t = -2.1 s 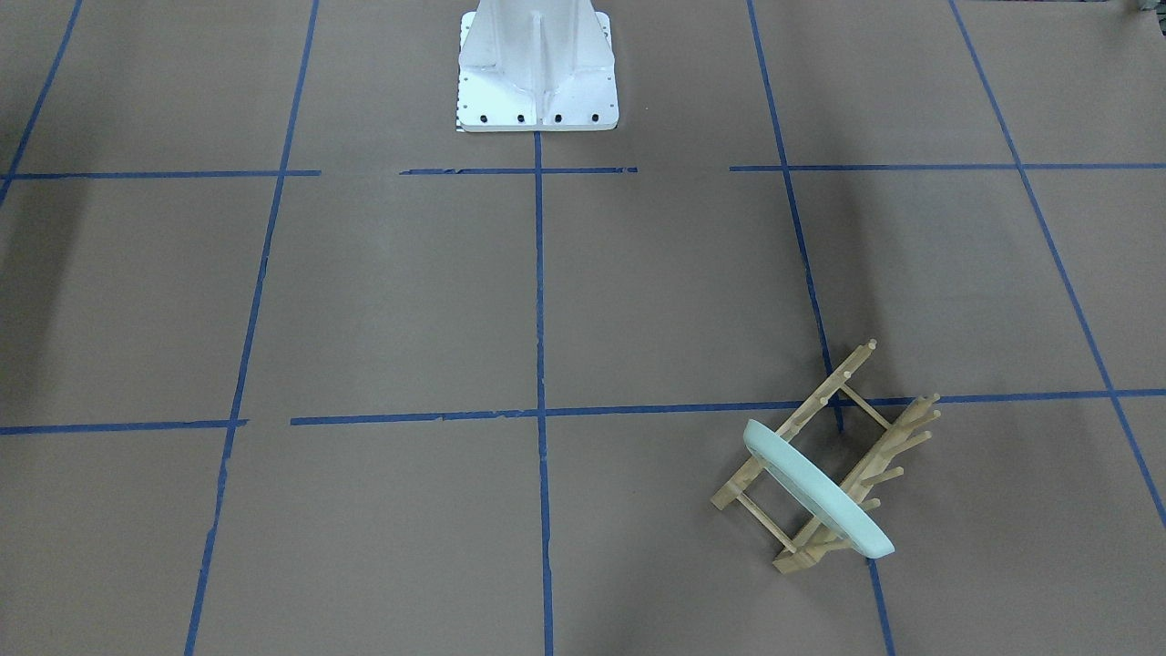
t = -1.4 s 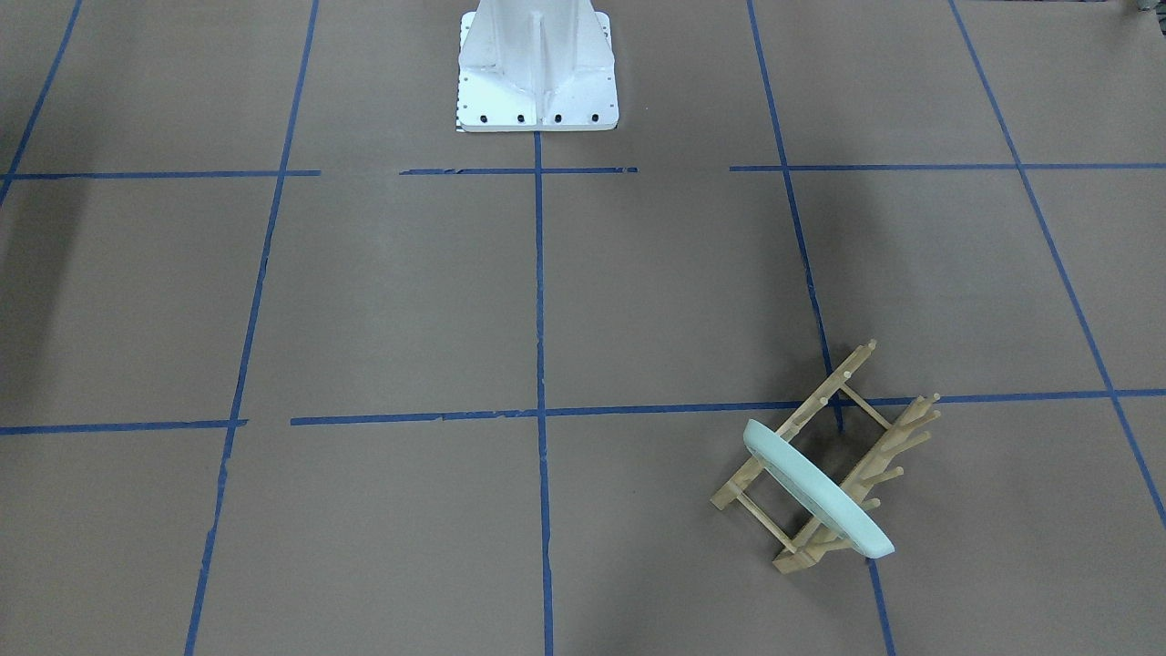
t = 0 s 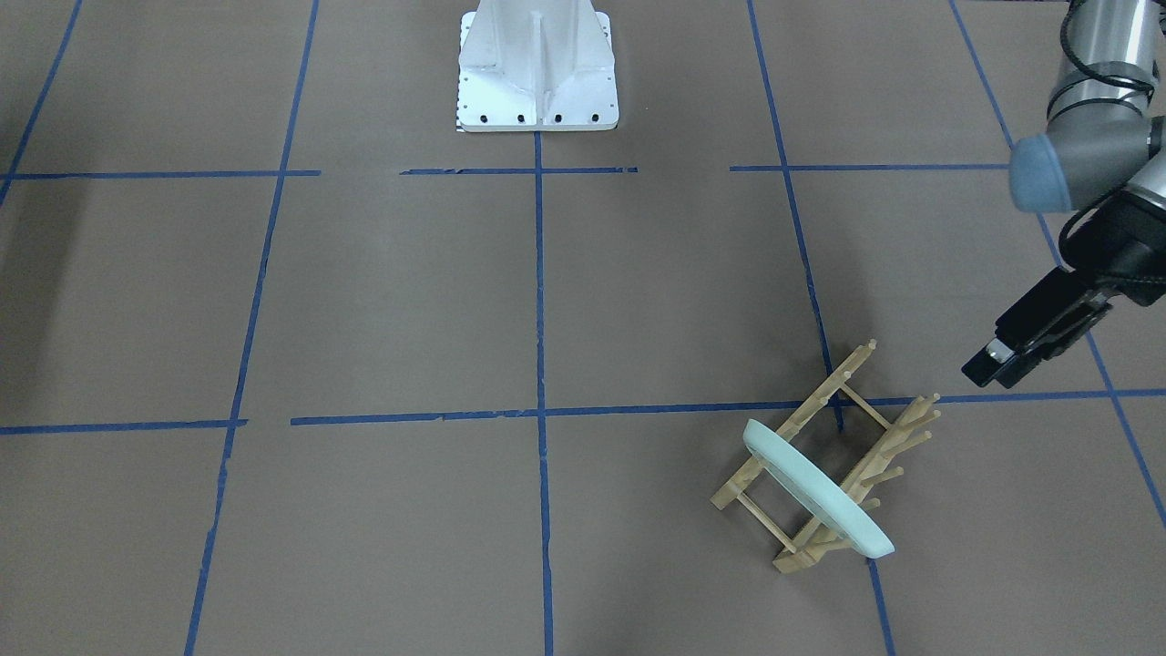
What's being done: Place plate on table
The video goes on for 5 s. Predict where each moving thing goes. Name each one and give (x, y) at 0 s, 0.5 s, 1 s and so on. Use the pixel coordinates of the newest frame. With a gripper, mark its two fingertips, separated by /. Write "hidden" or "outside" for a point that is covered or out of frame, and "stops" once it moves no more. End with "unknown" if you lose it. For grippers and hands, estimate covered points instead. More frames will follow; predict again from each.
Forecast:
pale green plate: (818, 488) (818, 488) (818, 488) (818, 488) (818, 488) (818, 488) (817, 488) (815, 488) (828, 476) (870, 438) (911, 400)
robot's left gripper: (1002, 381)/(974, 377) (882, 431)/(885, 448) (844, 459)/(841, 481) (826, 472)/(820, 488) (821, 477)/(815, 489) (819, 478)/(813, 488) (813, 483)/(807, 494) (808, 490)/(805, 496) (815, 490)/(814, 491) (862, 479)/(861, 479) (939, 413)/(939, 413)

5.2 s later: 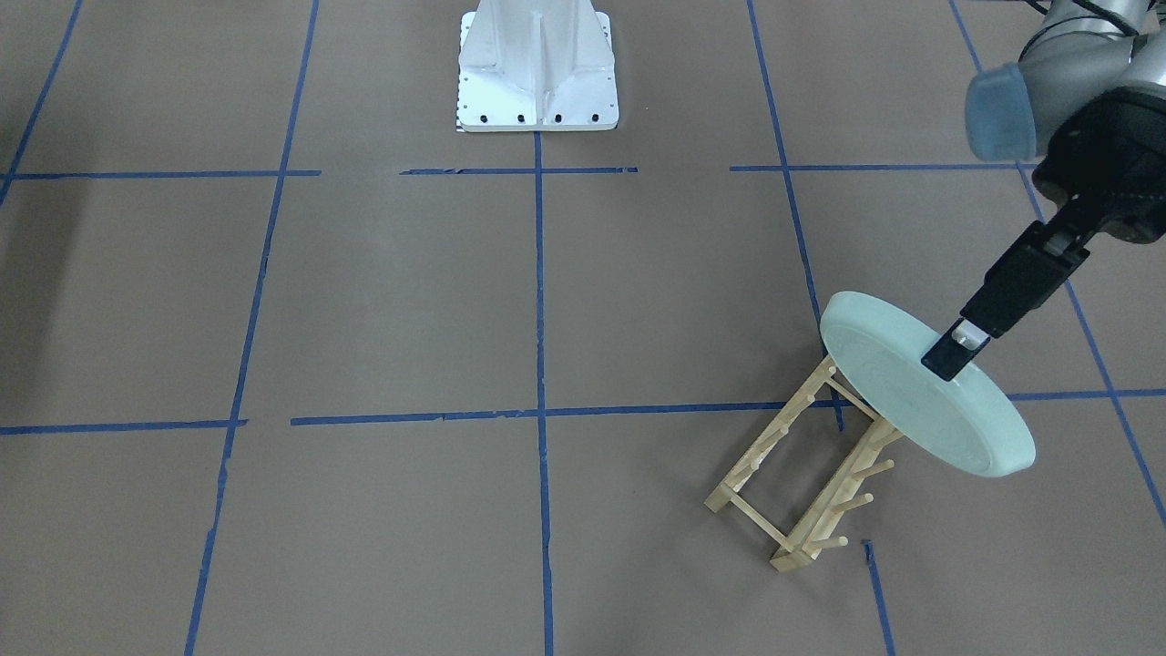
pale green plate: (927, 384) (814, 317) (710, 255) (698, 248) (686, 241) (683, 242) stops
robot's left gripper: (934, 370)/(934, 370) (784, 273)/(783, 273) (653, 237)/(651, 237) (627, 221)/(625, 221) (625, 241)/(623, 241) (630, 232)/(601, 235) (667, 221)/(602, 221) (787, 256)/(709, 246) (1029, 279)/(936, 258) outside outside

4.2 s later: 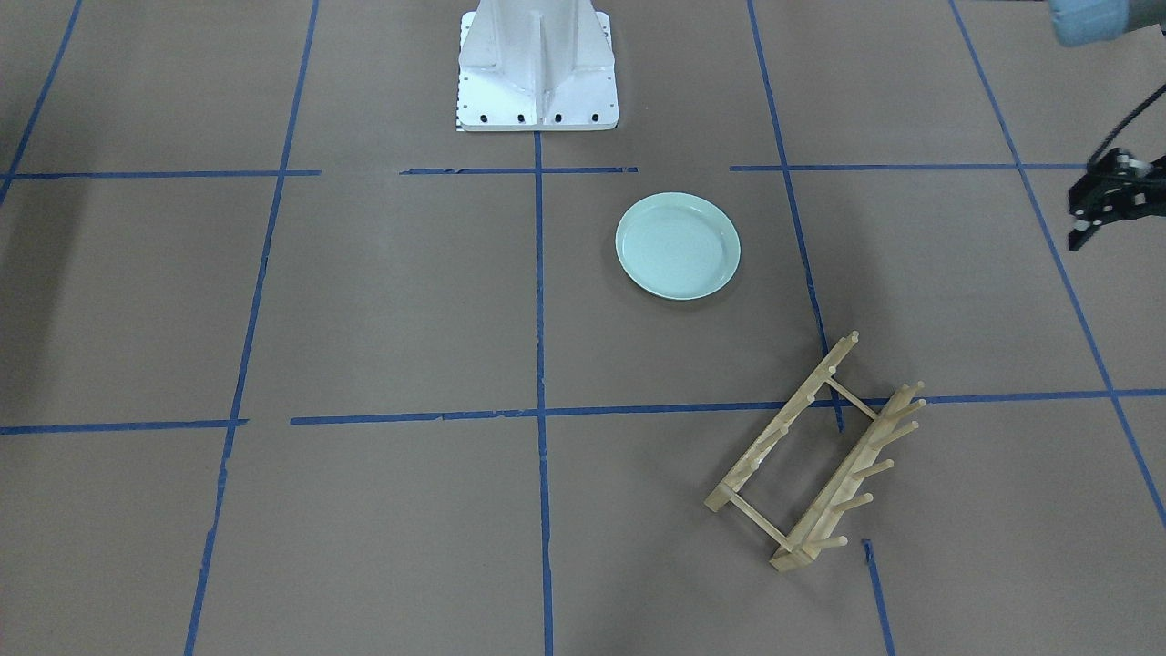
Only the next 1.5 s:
robot's left gripper: outside/(1077, 245) outside stops

